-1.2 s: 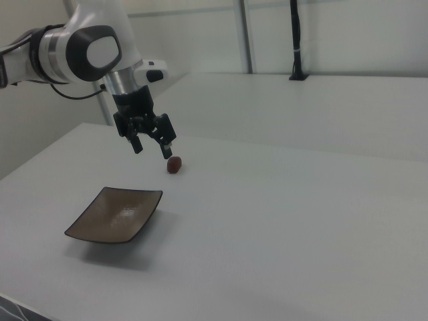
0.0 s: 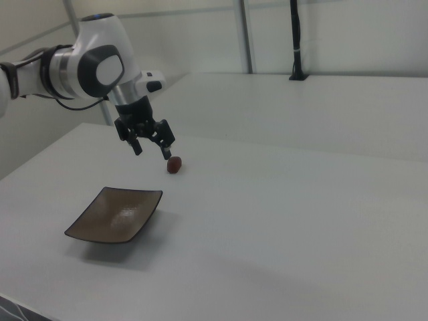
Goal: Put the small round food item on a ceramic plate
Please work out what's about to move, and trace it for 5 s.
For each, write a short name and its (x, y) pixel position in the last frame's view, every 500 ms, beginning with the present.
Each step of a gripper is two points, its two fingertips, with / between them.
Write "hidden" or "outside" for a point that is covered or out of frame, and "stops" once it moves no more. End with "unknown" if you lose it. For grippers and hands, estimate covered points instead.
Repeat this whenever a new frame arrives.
small round dark red food item: (174, 165) (174, 165) (174, 165) (174, 165) (174, 165) (174, 164) (173, 160) (166, 157) (140, 158) (128, 192) (123, 223)
gripper: (169, 158)/(142, 155) (182, 136)/(156, 133) (186, 128)/(161, 126) (186, 136)/(163, 134) (187, 143)/(165, 142) (188, 158)/(168, 157) (179, 162)/(176, 162) (173, 149)/(170, 149) (147, 149)/(143, 149) (126, 187)/(121, 187) (132, 207)/(116, 207)

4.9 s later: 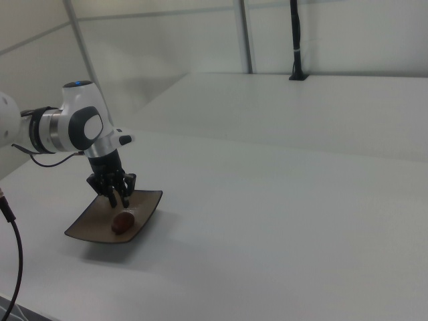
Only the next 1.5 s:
gripper: (128, 206)/(118, 206) (137, 201)/(110, 200) (149, 182)/(121, 179) (163, 158)/(138, 152)

